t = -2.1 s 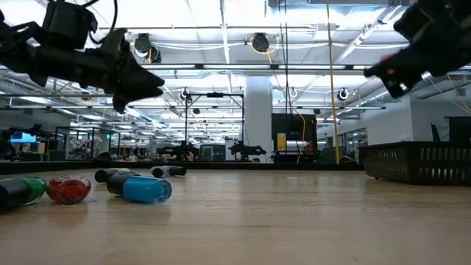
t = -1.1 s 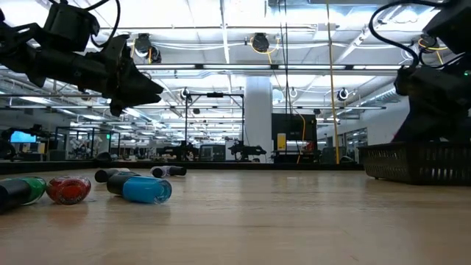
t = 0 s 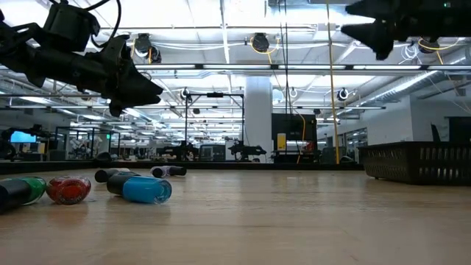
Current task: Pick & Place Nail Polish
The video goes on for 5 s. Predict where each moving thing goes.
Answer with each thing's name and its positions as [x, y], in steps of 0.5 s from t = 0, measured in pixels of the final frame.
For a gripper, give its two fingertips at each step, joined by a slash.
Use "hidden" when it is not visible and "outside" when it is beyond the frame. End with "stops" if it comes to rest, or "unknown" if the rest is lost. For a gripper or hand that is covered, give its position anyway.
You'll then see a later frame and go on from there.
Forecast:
green nail polish bottle: [15, 193] [15, 193] [15, 193] [15, 193] [15, 193] [19, 193] [39, 192] [60, 190] [80, 185] [97, 182] [110, 183]
red nail polish bottle: [68, 189] [68, 189] [68, 189] [68, 189] [68, 189] [73, 188] [100, 184] [126, 181] [139, 180] [150, 181] [160, 181]
bright blue nail polish bottle: [139, 188] [139, 188] [139, 188] [139, 188] [139, 188] [142, 188] [158, 188] [166, 188] [150, 189] stops
grey-blue nail polish bottle: [114, 175] [114, 175] [114, 175] [117, 176] [121, 177] [124, 178] hidden hidden [118, 177] [118, 177] hidden
robot's left gripper: [163, 98]/[165, 90] [153, 107]/[153, 98] [114, 162]/[117, 159] [103, 187]/[110, 189] [113, 154]/[122, 151] [136, 117]/[117, 107] [73, 146]/[25, 142] [75, 214]/[27, 224] [100, 210]/[80, 213] [109, 210]/[98, 212] [106, 211]/[99, 212]
robot's right gripper: [342, 13]/[339, 31] [332, 25]/[328, 41] [332, 26]/[328, 41] [332, 26]/[328, 41] [332, 27]/[328, 42] stops

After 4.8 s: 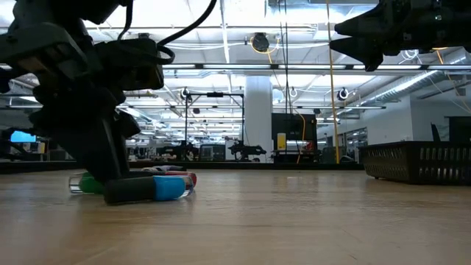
green nail polish bottle: [109, 183] [117, 178] [146, 149] [291, 169] [376, 178] [389, 178] [389, 178] [389, 178] [389, 178] [387, 178] [362, 135]
red nail polish bottle: [160, 181] [160, 179] [164, 168] [125, 177] [121, 180] stops
bright blue nail polish bottle: [149, 189] [149, 189] [152, 186] hidden [372, 264] [373, 263] stops
grey-blue nail polish bottle: hidden hidden [109, 178] [112, 176] [118, 175] stops
robot's left gripper: [105, 211]/[99, 212] [116, 191]/[109, 190] [144, 120]/[143, 119] [183, 106]/[183, 106] [195, 108]/[195, 108] [207, 107]/[207, 107] stops
robot's right gripper: [332, 30]/[328, 45] [332, 30]/[328, 45] [332, 29]/[328, 45] [332, 30]/[328, 46] [333, 48]/[330, 62] [345, 105]/[341, 110] [396, 153]/[379, 153] [401, 167]/[384, 166] [409, 186]/[392, 183] [397, 185]/[392, 184] [363, 151]/[361, 152]

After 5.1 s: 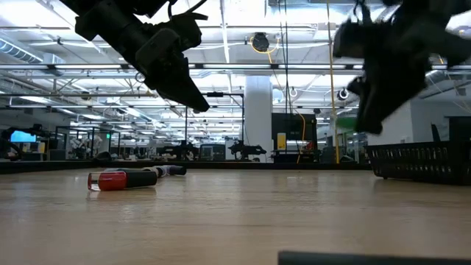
green nail polish bottle: [356, 124] [380, 130] [403, 135] [420, 140] [412, 141] hidden hidden hidden hidden hidden hidden
robot's left gripper: [209, 110]/[209, 109] [209, 109]/[210, 108] [210, 109]/[210, 108] [210, 109]/[210, 108] [210, 109]/[210, 108] [210, 109]/[210, 108] [210, 108]/[210, 108] [211, 108]/[211, 107] [213, 105]/[213, 104] [213, 106]/[214, 106] [222, 135]/[224, 135]
robot's right gripper: [358, 130]/[356, 131] [400, 111]/[400, 111] [459, 151]/[459, 151] [421, 140]/[420, 142] [419, 143]/[419, 144] [425, 162]/[425, 165] [418, 135]/[419, 146] [354, 6]/[344, 33] outside outside/[323, 36] outside/[356, 145]

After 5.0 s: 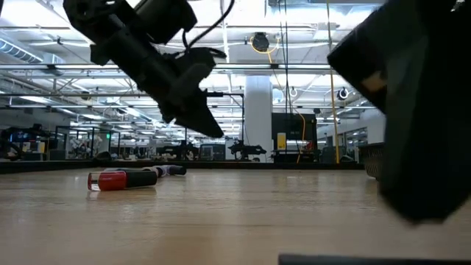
bright blue nail polish bottle: [375, 262] [311, 237] [247, 212] [265, 215] [271, 210] [271, 209] [296, 156] [327, 89] [352, 35] hidden hidden
robot's left gripper: [222, 135]/[224, 135] [232, 104]/[233, 103] [217, 59]/[217, 56] [198, 64]/[197, 61] [197, 67]/[196, 64] [197, 67]/[196, 64] [197, 67]/[196, 64] [203, 64]/[202, 61] [216, 70]/[216, 69] [200, 62]/[200, 61] [198, 64]/[199, 63]
robot's right gripper: outside/[356, 145] [296, 188]/[281, 167] [239, 118]/[243, 119] [221, 131]/[216, 137] [271, 182]/[250, 172] [283, 192]/[262, 183] [292, 222]/[286, 217] [298, 67]/[294, 70] [369, 50]/[367, 54] [419, 113]/[417, 116] [425, 125]/[424, 126]

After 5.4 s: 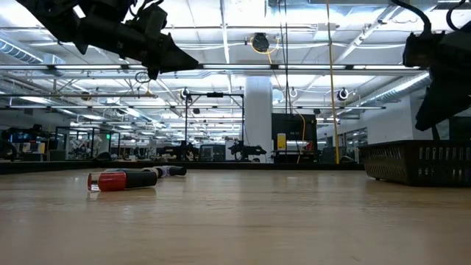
pale lilac nail polish bottle: [152, 174] [152, 174] [152, 174] [152, 174] [152, 174] [135, 172] [126, 172] [126, 172] [128, 172] [131, 172] [132, 172]
purple nail polish bottle: [171, 171] [171, 171] [171, 171] [171, 171] [171, 169] [153, 170] stops
robot's left gripper: [198, 65]/[199, 63] [198, 64]/[199, 63] [189, 86]/[192, 81] [189, 144]/[188, 146] [183, 167]/[185, 162] [146, 169]/[149, 167] [115, 148]/[116, 151] [120, 163]/[111, 169] [135, 163]/[124, 170] [134, 169]/[123, 174] [125, 180]/[123, 183]
robot's right gripper: [416, 120]/[418, 129] [338, 48]/[344, 58] [327, 37]/[327, 44] [325, 32]/[325, 42] [327, 34]/[325, 45] [327, 39]/[324, 49] [324, 46]/[321, 56] [324, 48]/[322, 58] stops

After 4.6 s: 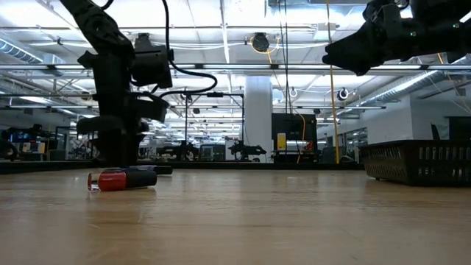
pale lilac nail polish bottle: [132, 172] [132, 172] [132, 172] [132, 172] [132, 172] [132, 172] [148, 169] [191, 144] [230, 82] [230, 81] [227, 87]
robot's left gripper: [132, 173]/[123, 178] [122, 180]/[120, 183] [111, 182]/[107, 185] [106, 182]/[100, 184] [109, 181]/[105, 184] [116, 181]/[113, 183] [137, 177]/[137, 178] [186, 151]/[185, 151] [228, 91]/[228, 88] [226, 91]/[225, 87] [217, 102]/[216, 98]
robot's right gripper: [323, 51]/[322, 60] [323, 52]/[322, 61] [323, 51]/[322, 61] [324, 52]/[322, 62] [324, 52]/[322, 62] [324, 52]/[322, 62] [324, 52]/[322, 62] [324, 57]/[322, 67] [312, 93]/[312, 96] [288, 110]/[288, 107] [256, 90]/[249, 90]

